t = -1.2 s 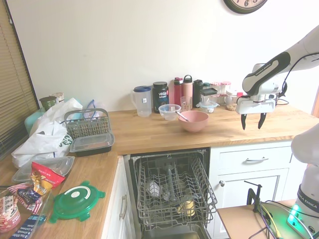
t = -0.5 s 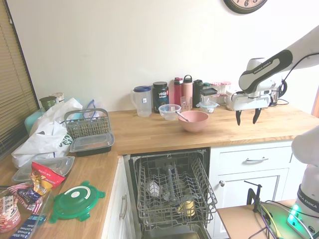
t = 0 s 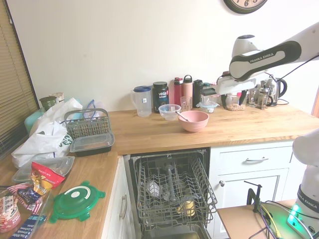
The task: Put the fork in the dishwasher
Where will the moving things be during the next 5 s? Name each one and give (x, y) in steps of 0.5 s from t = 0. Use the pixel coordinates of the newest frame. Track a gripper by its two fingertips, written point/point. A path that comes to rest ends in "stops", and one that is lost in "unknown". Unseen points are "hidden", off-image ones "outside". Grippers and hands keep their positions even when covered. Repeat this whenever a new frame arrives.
silver metal fork: (185, 118) (185, 118) (185, 118) (185, 118) (185, 118) (185, 118) (186, 118) (188, 118) (191, 114) (190, 120) (183, 144)
white robot gripper with black fingers: (225, 108)/(240, 105) (207, 111)/(221, 107) (191, 114)/(204, 109) (189, 117)/(200, 113) (186, 120)/(196, 116) (185, 121)/(192, 119) (185, 121)/(190, 120) (186, 119)/(189, 117) (186, 111)/(189, 110) (183, 115)/(186, 113) (174, 139)/(177, 137)

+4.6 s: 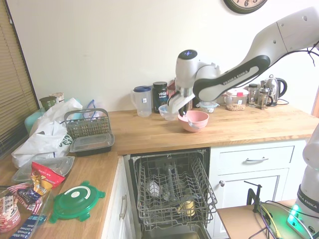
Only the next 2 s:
silver metal fork: (189, 121) (182, 149) (182, 163) (183, 175) (181, 178)
white robot gripper with black fingers: (182, 117)/(185, 115) (173, 145)/(175, 143) (172, 159)/(175, 157) (172, 171)/(175, 168) (170, 174)/(173, 171)

